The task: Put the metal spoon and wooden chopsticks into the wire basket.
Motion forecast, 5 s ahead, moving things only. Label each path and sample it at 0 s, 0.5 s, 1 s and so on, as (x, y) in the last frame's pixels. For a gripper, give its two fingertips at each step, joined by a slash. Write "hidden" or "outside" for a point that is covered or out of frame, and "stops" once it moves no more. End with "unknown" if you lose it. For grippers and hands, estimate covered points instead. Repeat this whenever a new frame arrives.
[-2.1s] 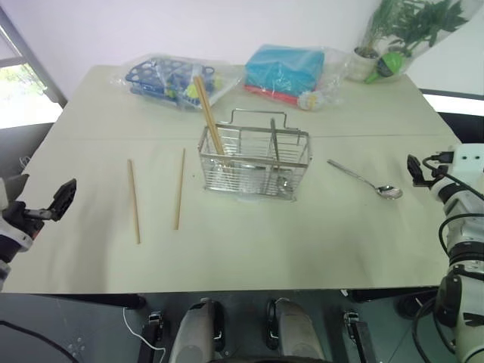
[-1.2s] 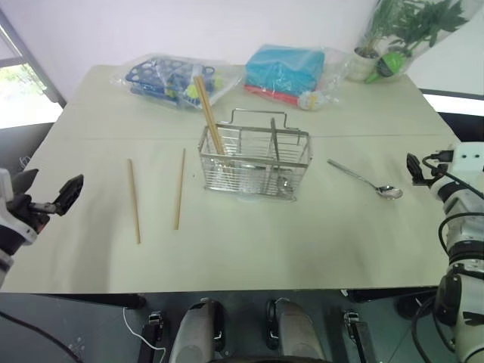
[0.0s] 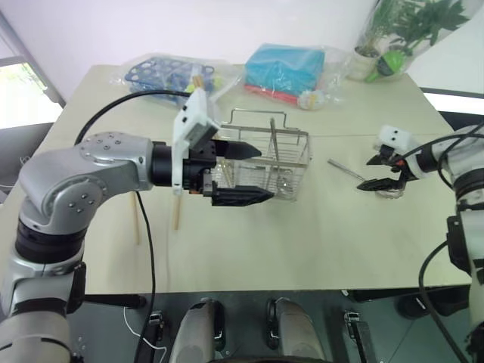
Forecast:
metal spoon: (367, 181) (367, 181) (367, 181) (367, 181) (367, 181) (368, 179) (337, 140) (296, 94) (281, 123) (286, 149) (291, 152)
left gripper: (262, 154)/(275, 194) (262, 150)/(275, 192) (261, 145)/(275, 186) (261, 144)/(275, 185) (259, 141)/(274, 183) (258, 142)/(273, 183) (251, 128)/(269, 167) (242, 111)/(263, 149) (241, 104)/(263, 141) (216, 90)/(244, 121) (157, 100)/(190, 118)
right gripper: (356, 188)/(366, 164) (357, 188)/(366, 172) (358, 181)/(363, 174) (353, 185)/(361, 169) (352, 181)/(361, 169) (355, 176)/(359, 173) (328, 140)/(331, 137) (290, 96)/(293, 93) (276, 107)/(283, 101) (303, 82)/(312, 64) (328, 113)/(325, 79)

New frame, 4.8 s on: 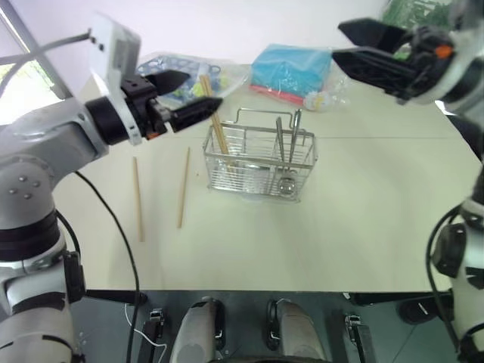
wooden chopstick: (138, 199) (138, 199) (139, 198) (134, 181) (125, 132) (182, 39) (234, 65) (231, 92) (228, 119) stops
left gripper: (190, 76)/(223, 101) (108, 138)/(141, 144) (123, 164)/(151, 169) (122, 153)/(138, 155) (108, 108)/(114, 107) (166, 0)/(173, 0) (231, 10)/(238, 11) (208, 5)/(225, 5) (185, 0)/(212, 0) (130, 112)/(162, 119) (174, 160)/(199, 164)
right gripper: (331, 54)/(338, 26) (324, 200)/(306, 157) (313, 211)/(299, 167) (314, 209)/(302, 167) (314, 205)/(306, 166) (314, 197)/(311, 160) (315, 191)/(318, 155) (316, 185)/(318, 150) (316, 178)/(318, 145) (312, 182)/(315, 147) (307, 182)/(310, 148)

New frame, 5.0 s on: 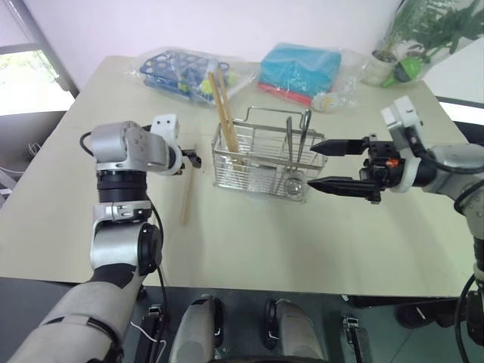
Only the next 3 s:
wooden chopstick: (189, 185) (189, 185) (175, 159) (203, 83) (240, 56) (244, 100) (228, 110)
left gripper: (174, 160)/(199, 164) (188, 162)/(195, 163) (170, 138)/(176, 139) (195, 57)/(202, 57) (239, 0)/(245, 0) (232, 48)/(253, 56) (183, 51)/(216, 78)
right gripper: (307, 182)/(310, 148) (309, 180)/(311, 147) (309, 181)/(312, 147) (314, 179)/(318, 146) (320, 174)/(325, 142) (324, 170)/(330, 139) (326, 166)/(334, 135)

